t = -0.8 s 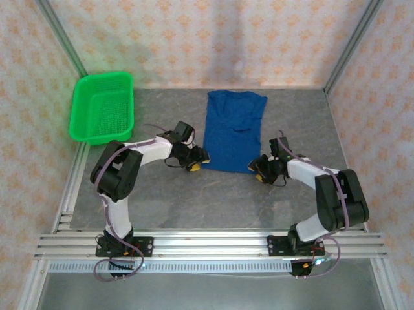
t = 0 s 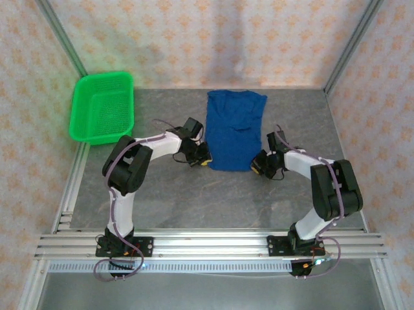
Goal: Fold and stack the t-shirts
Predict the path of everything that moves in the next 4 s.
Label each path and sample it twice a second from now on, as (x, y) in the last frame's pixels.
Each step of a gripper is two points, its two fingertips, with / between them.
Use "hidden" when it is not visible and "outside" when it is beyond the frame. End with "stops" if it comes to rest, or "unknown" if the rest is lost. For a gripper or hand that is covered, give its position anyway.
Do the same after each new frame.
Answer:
blue printed t-shirt: (234, 130) (229, 134) (223, 158) (222, 149) (221, 145) (221, 142) stops
robot's left gripper: (210, 161)/(210, 161) (205, 165)/(205, 165) (197, 188)/(197, 188) (196, 169)/(196, 169) (199, 134)/(199, 134) (201, 126)/(201, 126) (194, 95)/(204, 84) (133, 120)/(156, 112) (110, 147)/(134, 141)
robot's right gripper: (254, 168)/(254, 168) (254, 172)/(254, 173) (248, 194)/(248, 194) (244, 166)/(244, 166) (246, 135)/(247, 135) (250, 132)/(250, 132) (257, 94)/(266, 106) (282, 131)/(301, 144) (290, 155)/(311, 165)

